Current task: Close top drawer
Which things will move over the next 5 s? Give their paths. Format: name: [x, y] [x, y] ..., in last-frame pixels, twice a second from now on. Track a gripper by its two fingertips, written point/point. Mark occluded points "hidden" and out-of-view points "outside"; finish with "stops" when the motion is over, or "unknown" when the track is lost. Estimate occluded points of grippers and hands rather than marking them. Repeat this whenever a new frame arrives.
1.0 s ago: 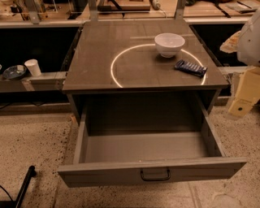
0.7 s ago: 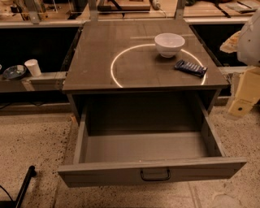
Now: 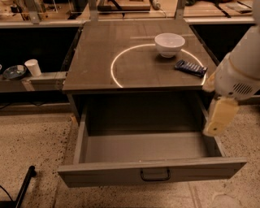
gray drawer with black handle: [149, 139] [149, 139] [149, 139] [149, 139] [149, 139] [149, 139] [149, 139] [149, 138] [149, 135] [148, 132] [148, 128]
robot gripper with yellow fingers: [204, 88]/[206, 134] [197, 129]/[199, 154] [190, 169]/[192, 175] [185, 178]/[187, 183] [180, 187]/[182, 192] [179, 186]/[181, 191] [179, 185]/[181, 190] [180, 179]/[181, 184] [175, 172]/[176, 177] [170, 165]/[170, 171] [165, 156]/[166, 160]

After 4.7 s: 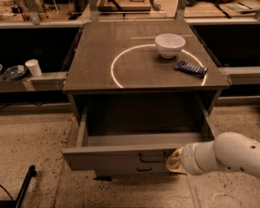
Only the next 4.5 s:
gray drawer with black handle: [148, 131] [147, 126] [146, 122] [146, 117] [145, 113] [145, 112] stops
robot gripper with yellow fingers: [167, 162]/[168, 167] [164, 153]/[164, 157] [163, 144]/[164, 159] [164, 136]/[166, 168] [165, 128]/[167, 176] [165, 126]/[167, 174] [163, 128]/[165, 161] [162, 129]/[164, 152] [164, 121]/[167, 159] [164, 119]/[167, 163]

